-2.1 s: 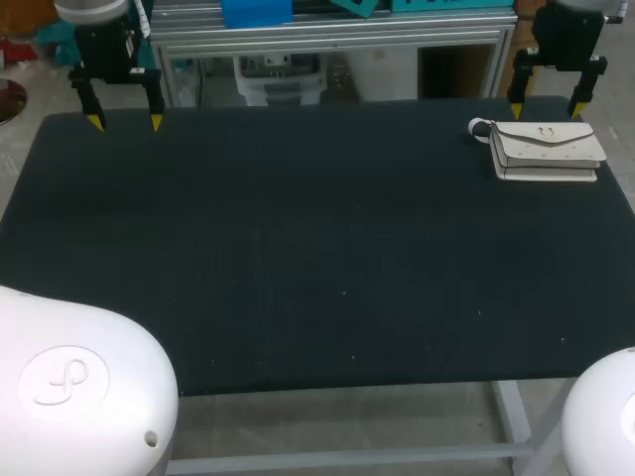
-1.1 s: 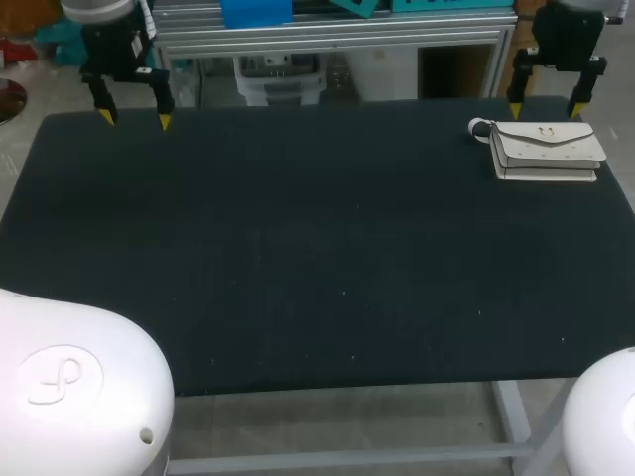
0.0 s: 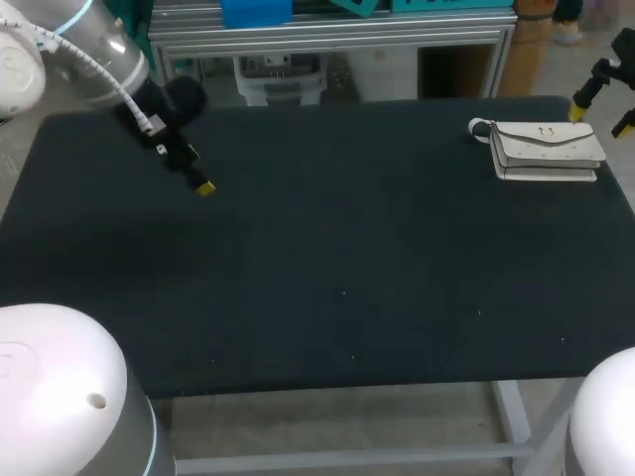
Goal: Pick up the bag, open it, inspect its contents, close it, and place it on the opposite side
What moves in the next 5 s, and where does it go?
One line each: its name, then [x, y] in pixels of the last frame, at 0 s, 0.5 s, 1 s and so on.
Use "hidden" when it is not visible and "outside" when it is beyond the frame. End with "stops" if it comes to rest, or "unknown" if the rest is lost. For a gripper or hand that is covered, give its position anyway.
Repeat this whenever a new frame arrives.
white leather handbag: [547, 151] [547, 151] [547, 151] [547, 151] [538, 153] [523, 156] [509, 159] [484, 168] [456, 179] [429, 190] [383, 225]
robot's left gripper: [198, 170] [197, 170] [226, 186] [235, 188] [236, 190] [238, 190] [241, 197] stops
robot's right gripper: [599, 125] [608, 134] [613, 138] [610, 143] [599, 143] [590, 143] [563, 146] [539, 150] [537, 153] [479, 172] [435, 209]

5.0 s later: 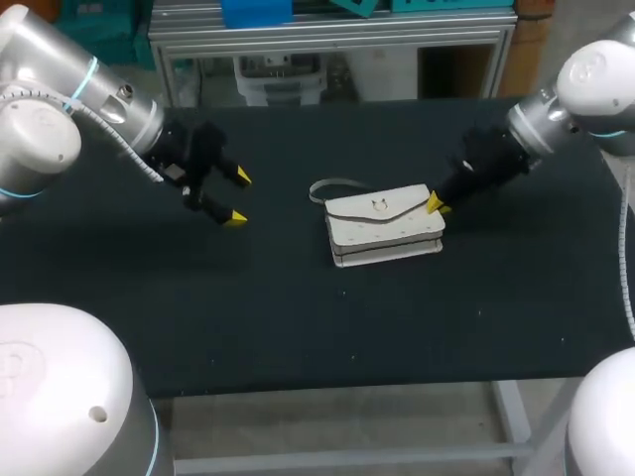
white leather handbag: [383, 225] [380, 227] [348, 240] stops
robot's left gripper: [241, 198] [240, 198] [241, 198] [241, 198] [240, 198] [240, 198] [246, 193] [258, 205] [267, 206] [279, 209] [283, 211]
robot's right gripper: [435, 209] [432, 213] [401, 228] [401, 230] [411, 219] [419, 215] [408, 210] [411, 232] [405, 232] [395, 242] [391, 235]

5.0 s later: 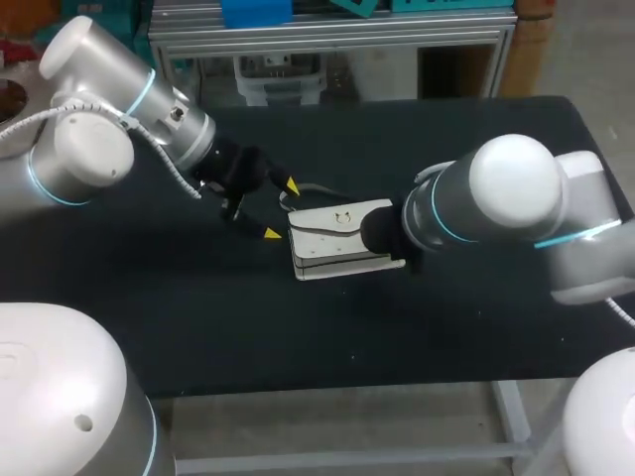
robot's left gripper: [283, 211] [283, 210] [288, 214] [300, 227] [312, 235] [321, 227] [319, 210] [316, 217] [312, 230] [311, 208] [309, 188]
robot's right gripper: [391, 235] [386, 237] [378, 250] [374, 252] stops

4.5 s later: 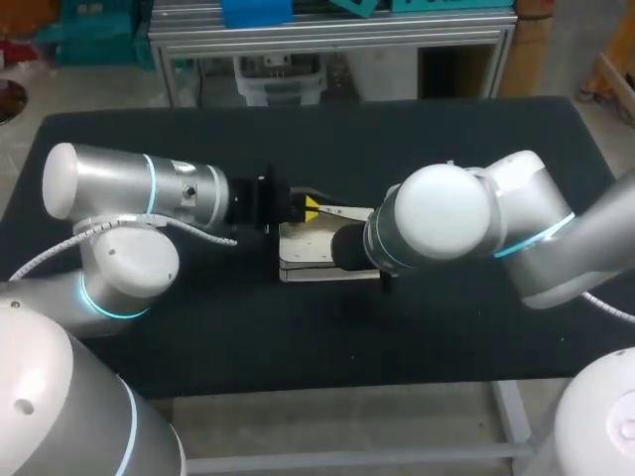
white leather handbag: [335, 243] [335, 242] [335, 242] [335, 242] [335, 239] [335, 238] [334, 236] [334, 233] [328, 222] [328, 214] [329, 210]
robot's left gripper: [311, 208] [309, 188] [308, 200] [314, 200] [317, 199] [318, 198] [317, 199] [317, 195] [315, 182] [311, 169] [309, 159]
robot's right gripper: [373, 251] [373, 252] [373, 252] [373, 252] [373, 252] [373, 252] [373, 252] [373, 252] [373, 241] [378, 211] [383, 200]

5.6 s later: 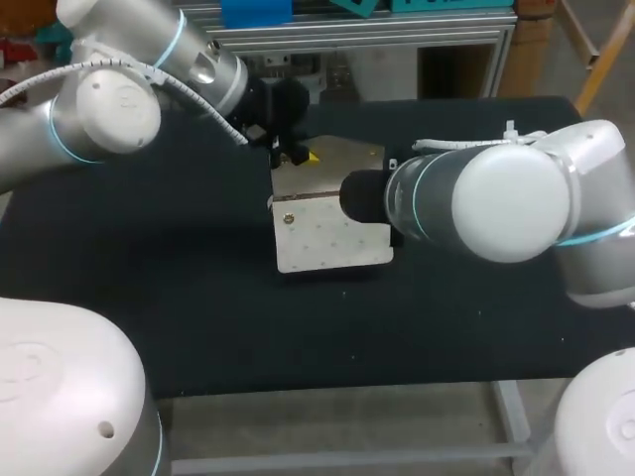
robot's right gripper: [381, 192] [367, 183] [359, 187] [358, 198] [358, 182] [352, 200] [355, 206] [348, 204] [347, 218] stops

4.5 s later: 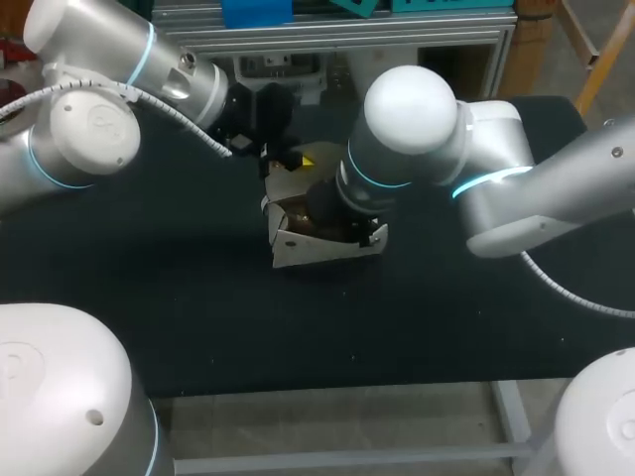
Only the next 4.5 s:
white leather handbag: [324, 207] [325, 208] [325, 208] [327, 211] [328, 214] [328, 217] [328, 220] [328, 223] stops
robot's left gripper: [307, 158] [307, 159] [308, 160] [310, 160] [314, 160] [314, 165] [316, 176] [315, 180] [316, 187] [319, 187]
robot's right gripper: [347, 218] [346, 216] [346, 213] [345, 194] [350, 183] [365, 210] [370, 243] [365, 260] [368, 255] [363, 251]

